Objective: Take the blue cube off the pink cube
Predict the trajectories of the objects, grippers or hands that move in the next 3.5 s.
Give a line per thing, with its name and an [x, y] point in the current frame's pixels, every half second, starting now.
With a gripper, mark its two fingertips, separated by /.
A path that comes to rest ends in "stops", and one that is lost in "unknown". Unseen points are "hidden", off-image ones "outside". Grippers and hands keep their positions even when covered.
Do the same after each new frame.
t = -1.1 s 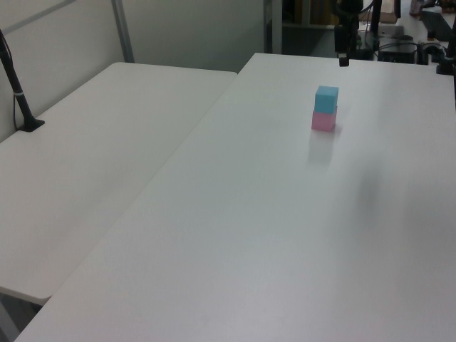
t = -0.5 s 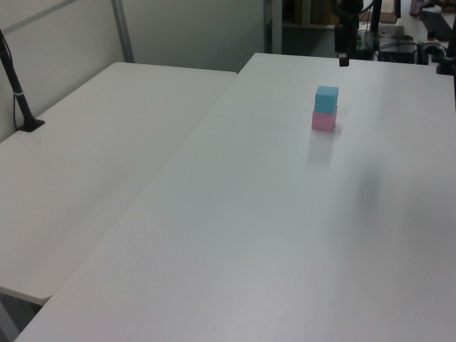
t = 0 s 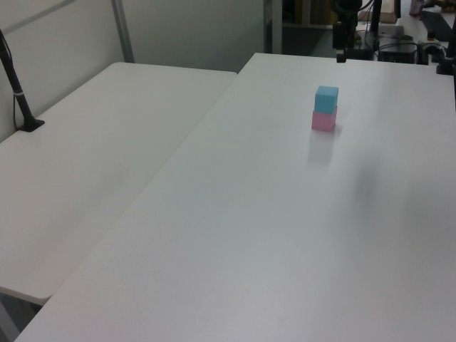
blue cube: [326, 100] [326, 100] [326, 100] [326, 99] [316, 97] [282, 101] [256, 135] [252, 135]
gripper: [350, 48]/[342, 63] [342, 50]/[334, 64] [331, 78]/[325, 94] [329, 89]/[325, 101] [320, 87]/[317, 96] [284, 92]/[279, 101] [258, 125]/[252, 136] [260, 121]/[251, 138]

